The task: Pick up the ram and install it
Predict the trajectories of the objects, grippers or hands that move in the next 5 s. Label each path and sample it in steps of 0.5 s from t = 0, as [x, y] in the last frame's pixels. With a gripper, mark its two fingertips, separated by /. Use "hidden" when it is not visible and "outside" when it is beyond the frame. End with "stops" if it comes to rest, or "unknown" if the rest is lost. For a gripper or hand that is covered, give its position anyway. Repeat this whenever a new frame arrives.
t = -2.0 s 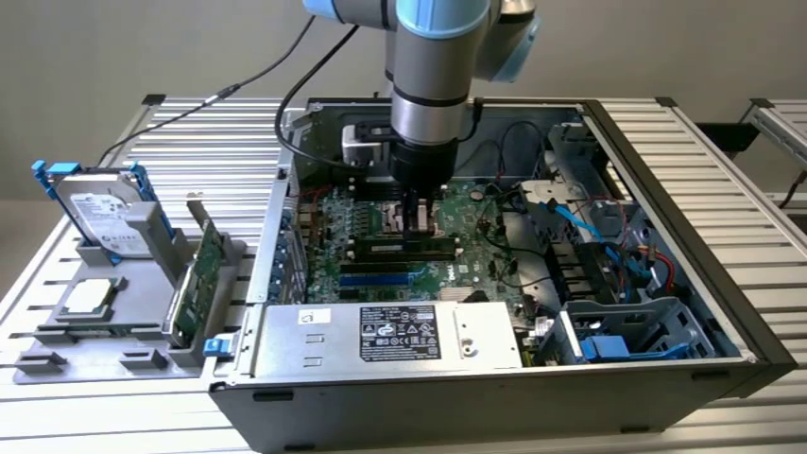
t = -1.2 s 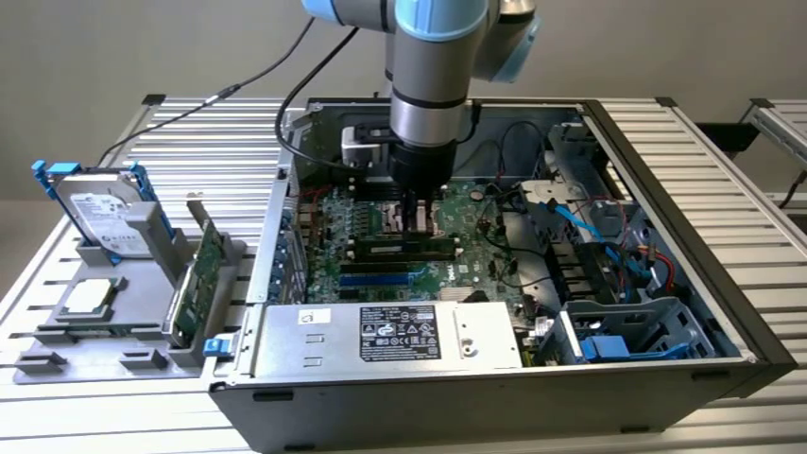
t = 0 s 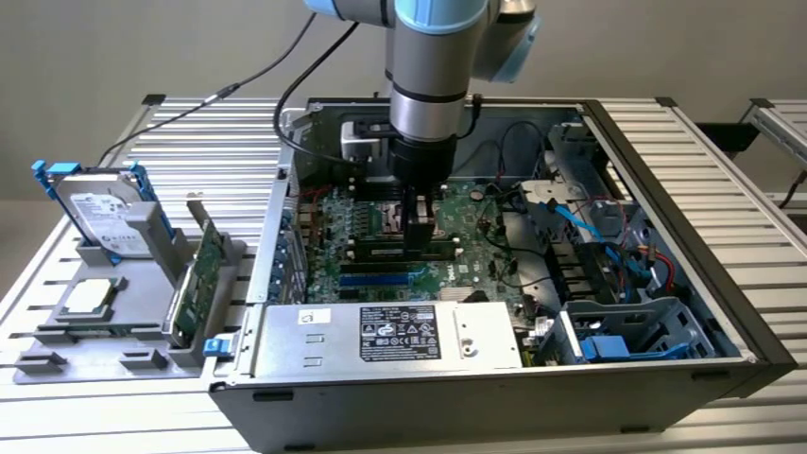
gripper: [408, 232]/[411, 255] [408, 222]/[412, 250] [408, 216]/[412, 243] [409, 218]/[412, 242] [409, 226]/[411, 236] stops

